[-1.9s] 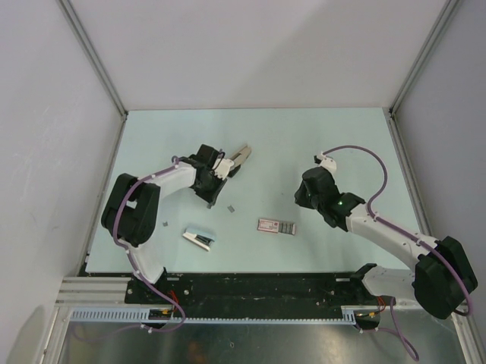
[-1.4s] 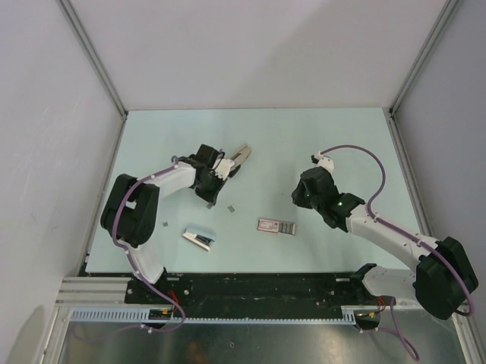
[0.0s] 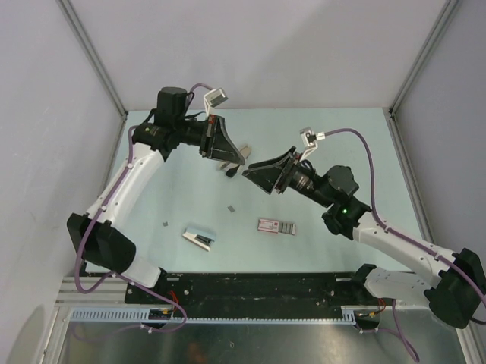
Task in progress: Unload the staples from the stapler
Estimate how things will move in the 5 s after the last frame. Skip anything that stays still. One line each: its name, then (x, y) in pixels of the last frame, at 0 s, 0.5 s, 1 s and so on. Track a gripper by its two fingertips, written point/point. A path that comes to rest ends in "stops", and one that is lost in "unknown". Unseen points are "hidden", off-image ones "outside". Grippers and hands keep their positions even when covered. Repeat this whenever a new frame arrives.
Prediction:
small grey staple strip: (242, 168) (241, 169) (249, 176) (260, 184) (271, 192) hidden hidden hidden hidden hidden hidden
robot's left gripper: (244, 161)/(244, 161) (244, 164)/(244, 164) (244, 164)/(244, 164) (244, 161)/(244, 162) (238, 163)/(249, 170) (249, 186)/(258, 198) (257, 192)/(265, 204) (256, 206)/(264, 218) (255, 209)/(262, 221) (240, 185)/(252, 198) (231, 176)/(244, 189)
robot's right gripper: (244, 171)/(249, 166) (237, 172)/(241, 168) (236, 170)/(238, 168) (239, 173)/(240, 172) (267, 195)/(270, 195) (296, 217)/(299, 217) (301, 223)/(303, 223) (301, 219)/(304, 220) (298, 221)/(301, 221) (285, 235)/(288, 235) (281, 232)/(284, 232)

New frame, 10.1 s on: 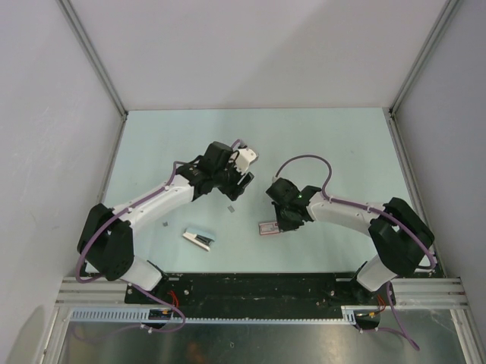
robot's left gripper: (230, 178)/(243, 191) (230, 178)/(243, 191) (231, 178)/(243, 191) (231, 178)/(243, 191) (230, 178)/(243, 191) (230, 178)/(243, 191) (230, 178)/(243, 191) (232, 179)/(242, 195) (234, 190)/(234, 210) (235, 193)/(230, 213) (238, 196)/(228, 212)
robot's right gripper: (283, 230)/(283, 230) (281, 228)/(281, 228) (285, 232)/(285, 232) (286, 234)/(286, 234) (286, 232)/(286, 232) (285, 230)/(285, 230) (284, 231)/(284, 231) (281, 212)/(288, 212) (285, 203)/(297, 204) (285, 201)/(296, 202) (288, 199)/(297, 201)

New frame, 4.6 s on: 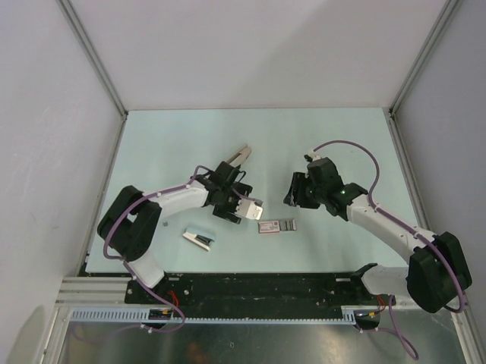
robot's left gripper: (236, 192)/(229, 212) (238, 199)/(228, 213) (235, 207)/(229, 215) (234, 209)/(229, 215) (236, 209)/(231, 215) (236, 209)/(232, 215) (233, 212)/(232, 214) (248, 197)/(248, 198) (255, 140)/(255, 141) (263, 132)/(262, 133) (263, 132)/(262, 132)
robot's right gripper: (285, 201)/(296, 202) (289, 199)/(297, 200) (291, 200)/(298, 201) (292, 200)/(297, 201) (293, 201)/(297, 202) (293, 201)/(296, 202) (294, 200)/(296, 201) (291, 196)/(296, 196) (272, 175)/(282, 176) (264, 147)/(271, 138) (265, 141)/(268, 132)

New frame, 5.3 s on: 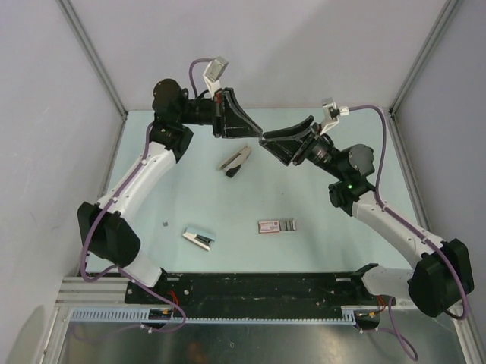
small grey staple strip: (260, 140) (260, 141) (260, 142) (261, 142) (261, 143) (261, 144) (263, 162) (265, 179) hidden hidden hidden
robot's left gripper: (262, 132)/(262, 133) (263, 134)/(263, 135) (263, 135)/(263, 136) (263, 135)/(263, 136) (264, 137)/(264, 138) (264, 137)/(263, 140) (262, 130)/(262, 141) (236, 145)/(252, 156) (221, 155)/(240, 167) stops
robot's right gripper: (261, 140)/(263, 134) (255, 142)/(256, 139) (258, 144)/(259, 141) (260, 144)/(262, 140) (261, 143)/(262, 141) (261, 143)/(261, 143) (262, 153)/(262, 153) (267, 193)/(267, 193) (281, 222)/(281, 221) (285, 226)/(285, 226) (287, 227)/(287, 227)

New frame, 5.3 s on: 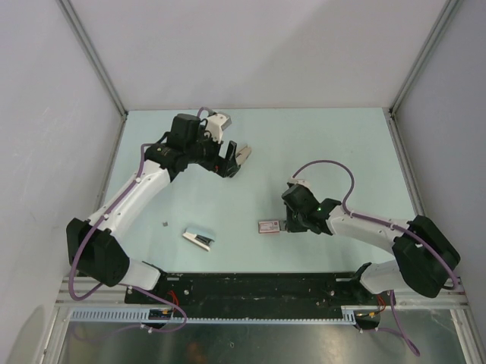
robot's left gripper: (219, 156)/(238, 168) (219, 156)/(239, 169) (219, 156)/(239, 169) (220, 156)/(239, 169) (220, 157)/(240, 169) (221, 157)/(240, 169) (221, 156)/(241, 169) (221, 157)/(241, 170) (223, 162)/(242, 176) (238, 178)/(249, 193) (247, 207)/(252, 221)
robot's right gripper: (289, 227)/(289, 227) (289, 228)/(289, 228) (288, 223)/(288, 223) (288, 225)/(288, 225) (287, 225)/(288, 225) (284, 224)/(287, 224) (283, 224)/(289, 224) (285, 212)/(286, 212) (282, 216)/(283, 216) (295, 204)/(297, 204) (298, 222)/(301, 224)

